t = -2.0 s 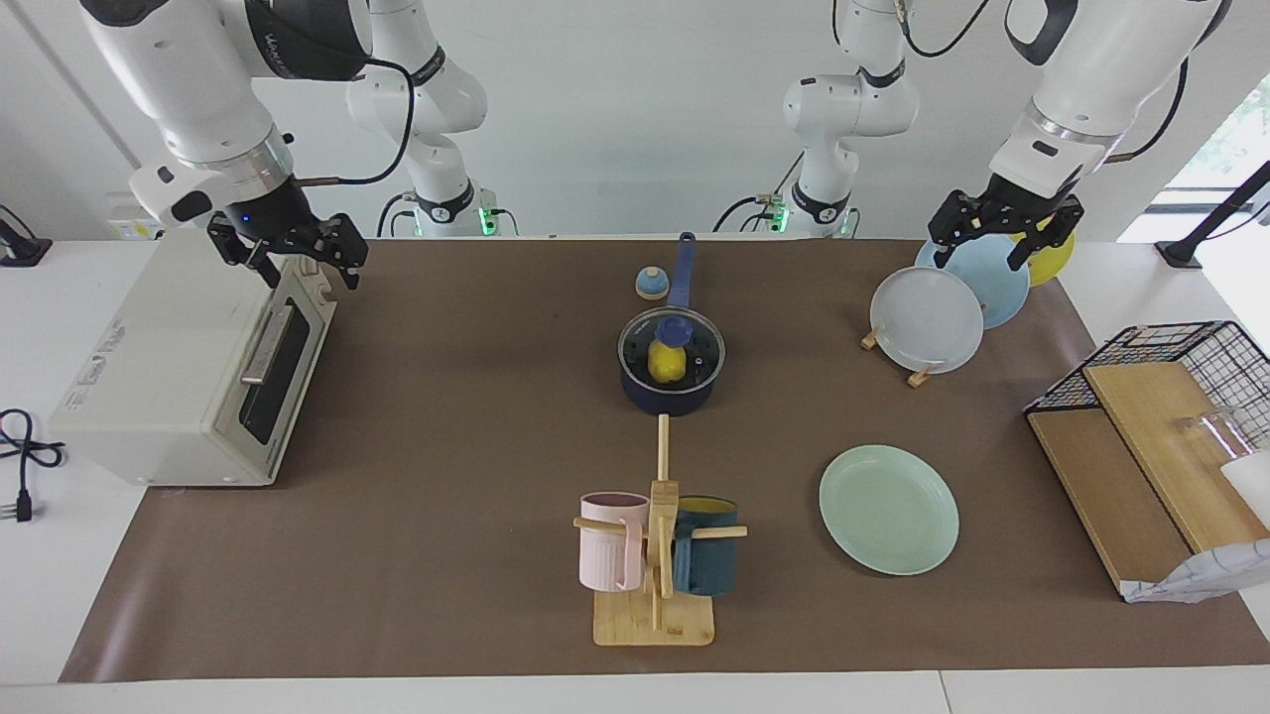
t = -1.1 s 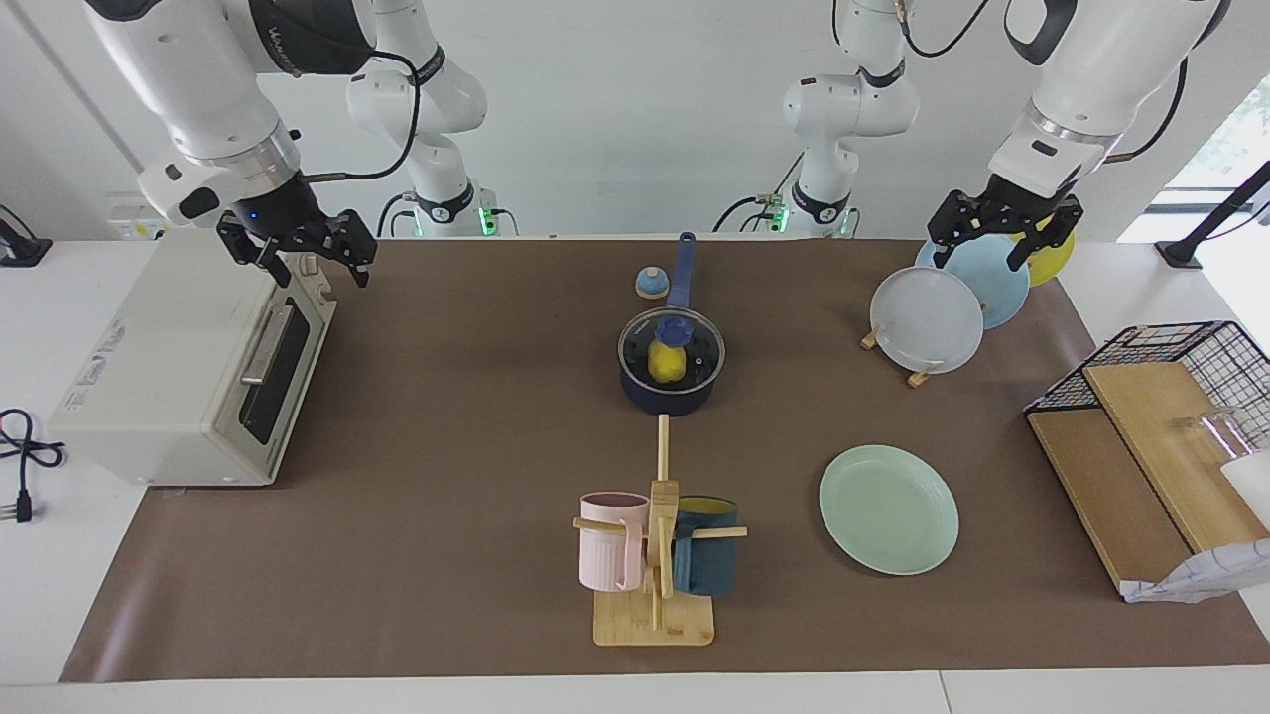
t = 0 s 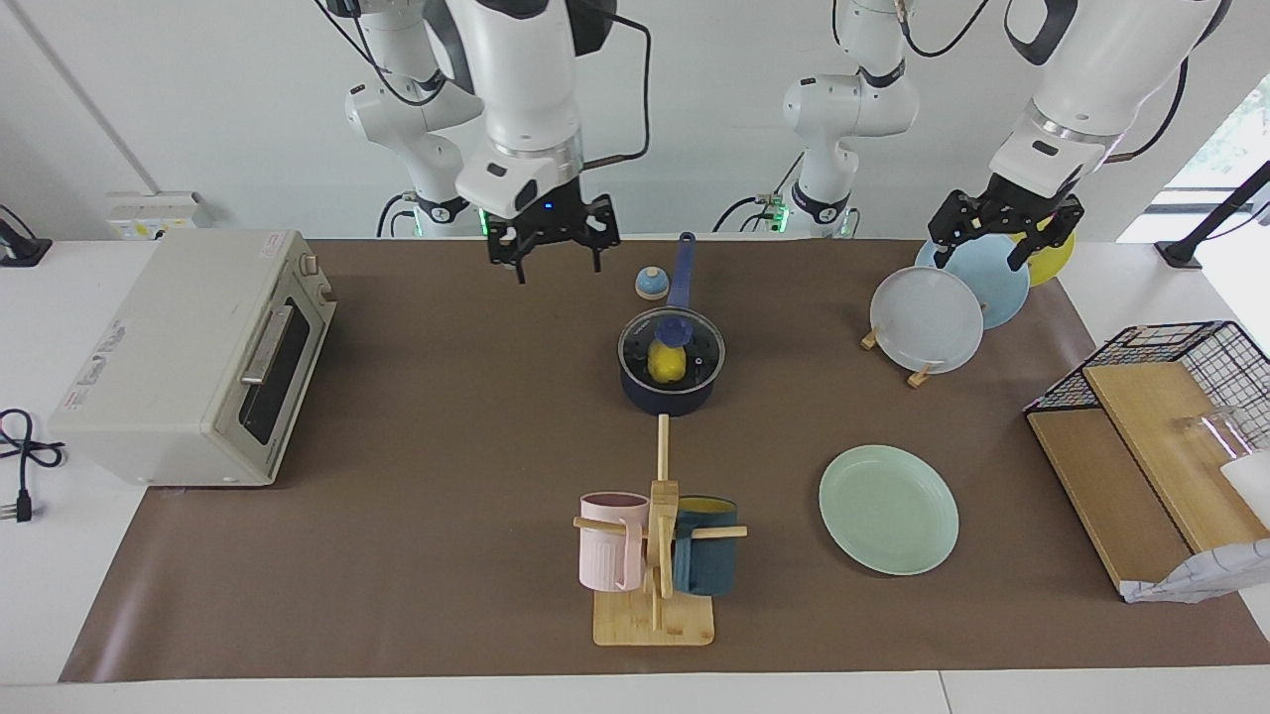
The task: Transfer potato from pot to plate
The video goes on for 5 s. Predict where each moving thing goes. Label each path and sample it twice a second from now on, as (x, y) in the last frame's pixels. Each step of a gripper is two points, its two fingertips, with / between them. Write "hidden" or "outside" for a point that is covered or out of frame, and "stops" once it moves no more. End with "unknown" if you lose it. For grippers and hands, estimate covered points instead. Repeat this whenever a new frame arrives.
glass lid with blue knob: (671, 349) (671, 349) (671, 349) (671, 349) (671, 349) (667, 349) (631, 359) (530, 400) (426, 425) (415, 418) (415, 415)
robot's left gripper: (945, 264)/(1013, 266) (943, 264)/(1011, 266) (943, 264)/(1011, 266) (944, 264)/(1012, 266) (944, 263)/(1013, 265) (944, 262)/(1013, 264) (944, 262)/(1012, 264) (926, 263)/(995, 264) (905, 260)/(971, 261) (769, 281)/(830, 280) (672, 333)/(727, 332)
robot's right gripper: (527, 279)/(595, 269) (652, 316)/(711, 307) (654, 337)/(708, 329) (645, 347)/(699, 338) (645, 346)/(694, 338) (653, 346)/(690, 340) (622, 349)/(662, 342) (451, 412)/(493, 400) (399, 425)/(438, 411) (390, 409)/(431, 396) (366, 397)/(426, 378)

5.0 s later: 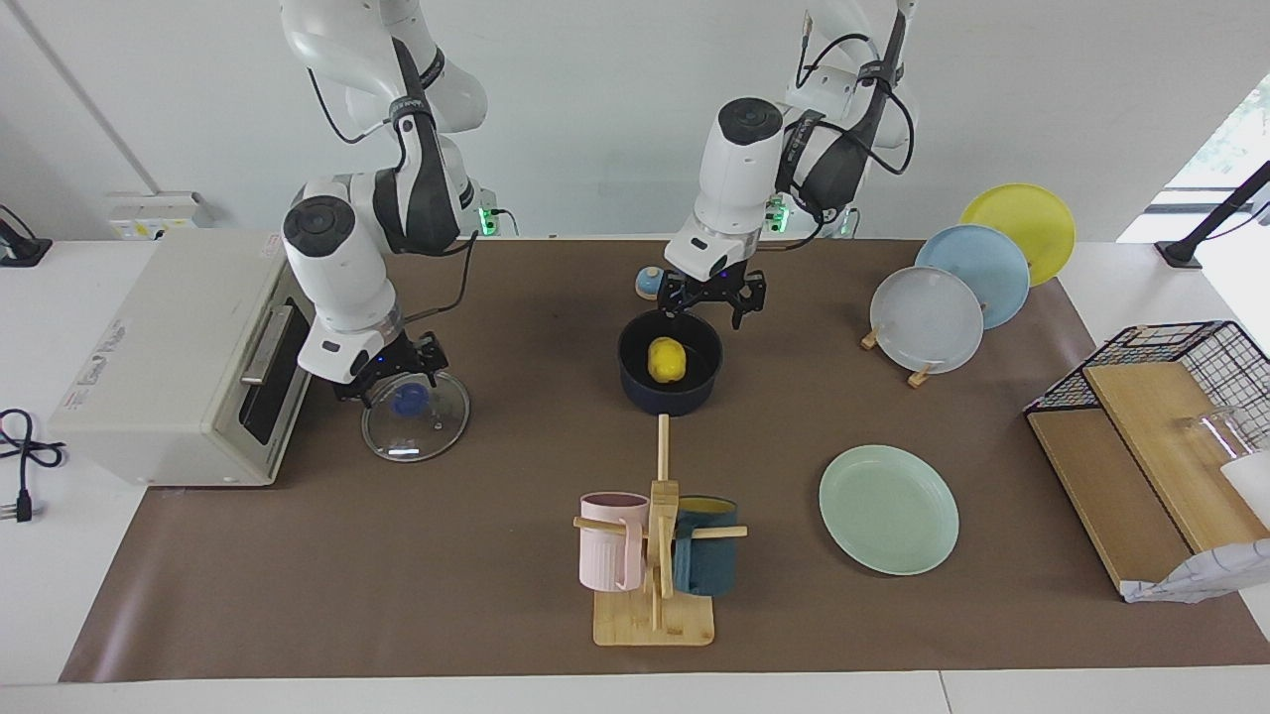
yellow potato: (667, 359) (667, 359) (667, 359) (667, 359) (667, 359) (667, 361) (670, 358) (688, 346) (831, 380) (889, 459) (890, 481)
robot's left gripper: (674, 330)/(729, 330) (654, 347)/(707, 344) (642, 356)/(693, 354) (640, 358)/(690, 357) (640, 357)/(687, 356) (648, 360)/(680, 359) (650, 358)/(682, 356) (695, 335)/(730, 332) (823, 372)/(860, 369) (877, 451)/(913, 449) (874, 480)/(910, 478)
robot's right gripper: (371, 402)/(430, 383) (319, 324)/(392, 312) (311, 290)/(384, 289) (309, 288)/(382, 287) (306, 276)/(379, 277) (301, 278)/(374, 279) (295, 278)/(367, 280) (292, 278)/(364, 280) (286, 278)/(359, 281) (257, 285)/(329, 290) (258, 285)/(330, 290)

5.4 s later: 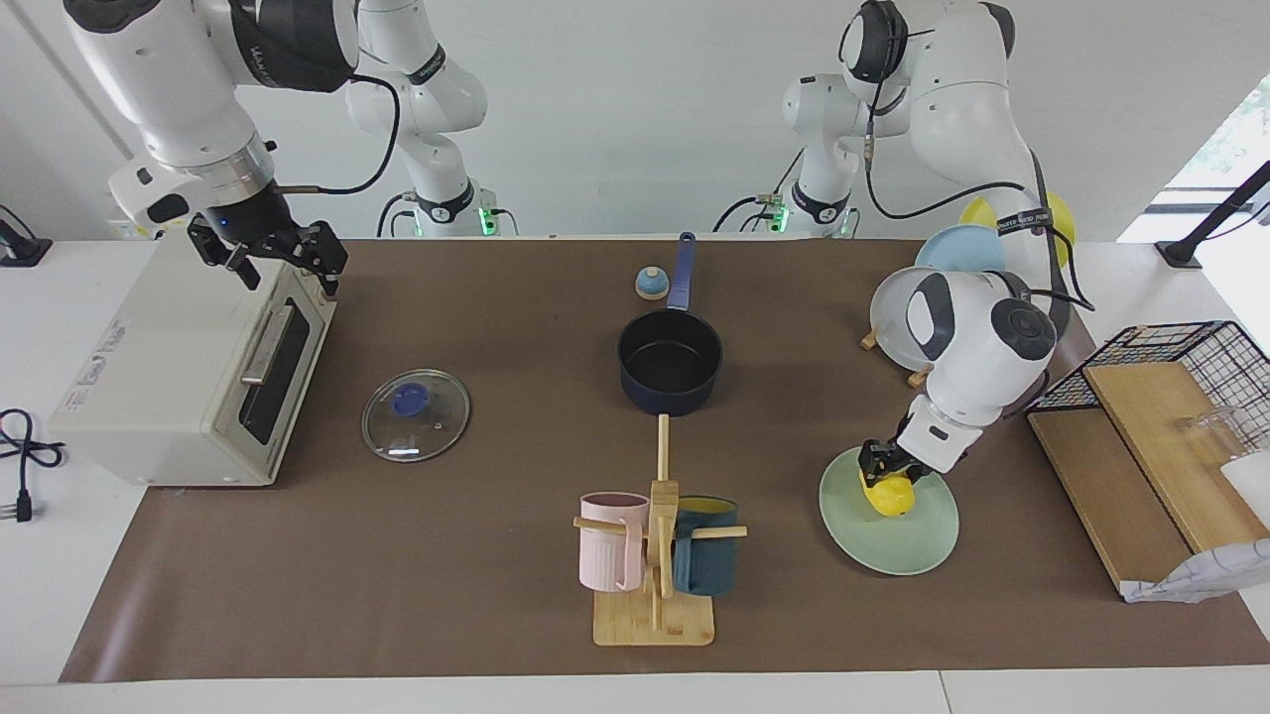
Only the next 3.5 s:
robot's left gripper: (870, 484)/(905, 482) (891, 465)/(948, 464) (974, 344)/(1036, 341) (967, 258)/(1029, 256) (978, 253)/(1043, 250) (968, 244)/(1035, 243) (963, 249)/(1030, 246) (967, 262)/(1032, 260)

